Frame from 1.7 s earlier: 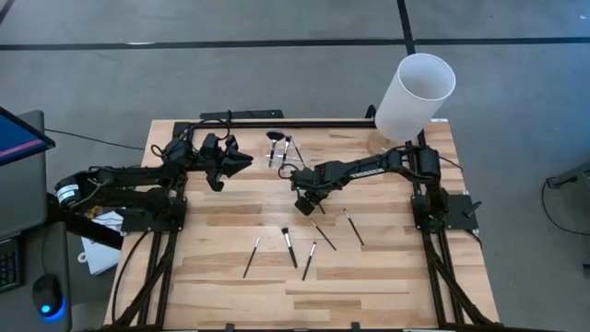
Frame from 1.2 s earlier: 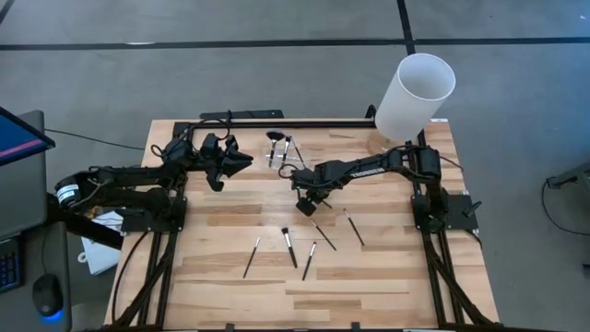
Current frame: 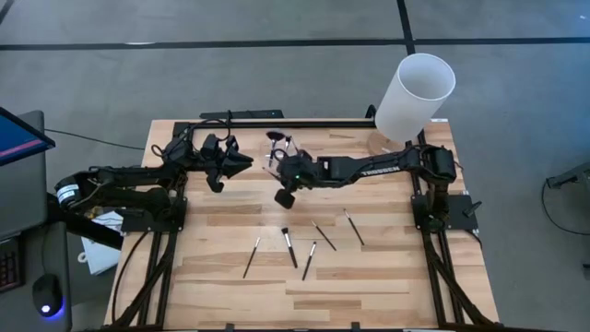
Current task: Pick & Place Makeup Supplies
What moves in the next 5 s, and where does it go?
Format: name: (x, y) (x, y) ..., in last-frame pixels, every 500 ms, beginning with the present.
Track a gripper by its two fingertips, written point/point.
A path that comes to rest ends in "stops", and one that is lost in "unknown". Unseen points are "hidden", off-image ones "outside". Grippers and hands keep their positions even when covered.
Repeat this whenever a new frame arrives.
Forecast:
thin black makeup brush: (277, 177) (286, 163) (294, 149) (298, 146) (301, 148) stops
robot's right gripper: (277, 179)/(278, 178) (284, 160)/(284, 159) (295, 144)/(296, 144) (298, 146)/(299, 145) (301, 150)/(301, 149) (302, 150)/(303, 149) (301, 151)/(304, 149) (303, 162)/(305, 160) (335, 203)/(337, 201) (347, 218)/(350, 216) (350, 222)/(352, 220)

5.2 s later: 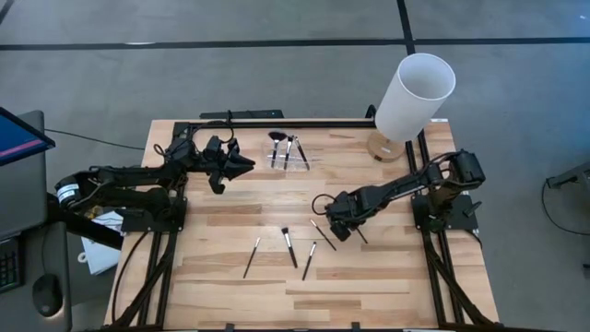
thin black makeup brush: (356, 226) (357, 227) (355, 223) (356, 218) (359, 212) stops
robot's right gripper: (351, 223)/(353, 220) (352, 223)/(353, 223) (350, 220)/(350, 220) (344, 218)/(344, 218) (356, 210)/(358, 208) (356, 208)/(358, 205) (363, 205)/(365, 202) (357, 207)/(360, 205) stops

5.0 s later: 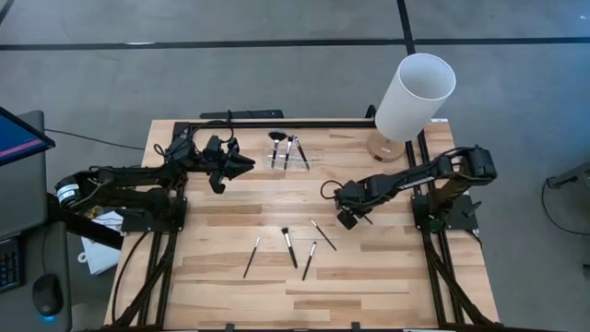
thin black makeup brush: (359, 210) (346, 192) (315, 162) (301, 146) (301, 145) (302, 147) (301, 150) stops
robot's left gripper: (255, 163)/(253, 166) (255, 163)/(253, 166) (255, 163)/(253, 166) (255, 163)/(254, 166) (255, 163)/(254, 166) (255, 162)/(254, 166) (255, 162)/(254, 166) (255, 162)/(254, 166) (255, 162)/(254, 166) (256, 164)/(255, 167) (267, 184)/(267, 187)
robot's right gripper: (357, 208)/(357, 208) (338, 195)/(338, 195) (302, 158)/(303, 157) (300, 145)/(300, 145) (301, 144)/(301, 144) (301, 147)/(302, 146) (301, 152)/(301, 152) (300, 152)/(302, 151) (298, 153)/(300, 151) (319, 171)/(320, 169) (324, 178)/(325, 175)

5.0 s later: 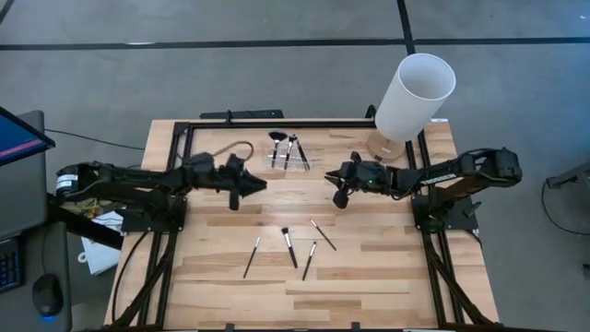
robot's left gripper: (267, 184)/(267, 187) (268, 201)/(270, 204) (280, 230)/(282, 232) (289, 237)/(292, 238) (283, 243)/(287, 243) (288, 246)/(292, 246) (281, 237)/(292, 238) (282, 242)/(291, 242) (282, 244)/(290, 243) (286, 246)/(294, 245) (282, 242)/(286, 242)
robot's right gripper: (324, 178)/(325, 175) (326, 176)/(327, 174) (330, 182)/(331, 179) (331, 188)/(331, 185) (338, 195)/(338, 193) (328, 188)/(328, 185) (331, 195)/(332, 192) (335, 203)/(335, 200) stops

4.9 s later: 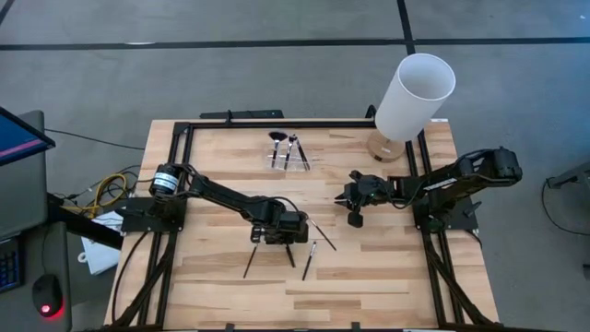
thick black and silver brush: (288, 247) (282, 243) (285, 219) (286, 189) (287, 159) (287, 154) (286, 155) stops
robot's left gripper: (282, 243)/(287, 243) (280, 238)/(283, 238) (285, 213)/(288, 214) (280, 154)/(283, 155) (285, 135)/(287, 136) (288, 142)/(291, 143) (281, 153)/(284, 154) (282, 154)/(287, 156) (281, 145)/(291, 148) (290, 199)/(296, 204) (260, 250)/(266, 252)

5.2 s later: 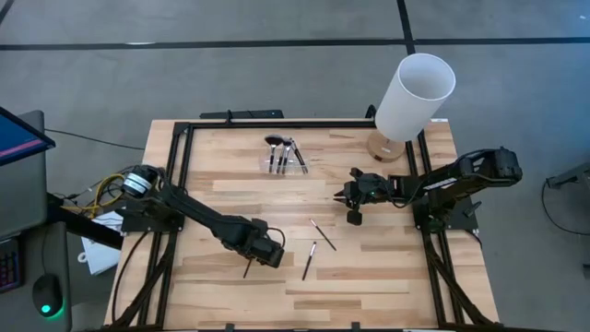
thin black makeup brush: (252, 257) (252, 257) (252, 257) (246, 253) (245, 253) (250, 245) (262, 228) (287, 204) (305, 195) stops
robot's left gripper: (257, 253)/(263, 256) (250, 247)/(256, 249) (251, 245)/(256, 248) (251, 244)/(256, 246) (250, 245)/(252, 246) (251, 243)/(251, 243) (271, 204)/(272, 204) (297, 184)/(298, 184) (306, 187)/(306, 187) (309, 187)/(309, 188) (310, 191)/(310, 191)
robot's right gripper: (334, 200)/(334, 197) (334, 200)/(334, 197) (334, 200)/(334, 197) (334, 200)/(334, 197) (334, 200)/(334, 197) (334, 200)/(334, 197) (333, 199)/(333, 196) (325, 206)/(324, 203) (324, 201)/(321, 195) (317, 204)/(313, 197) (316, 202)/(313, 195)

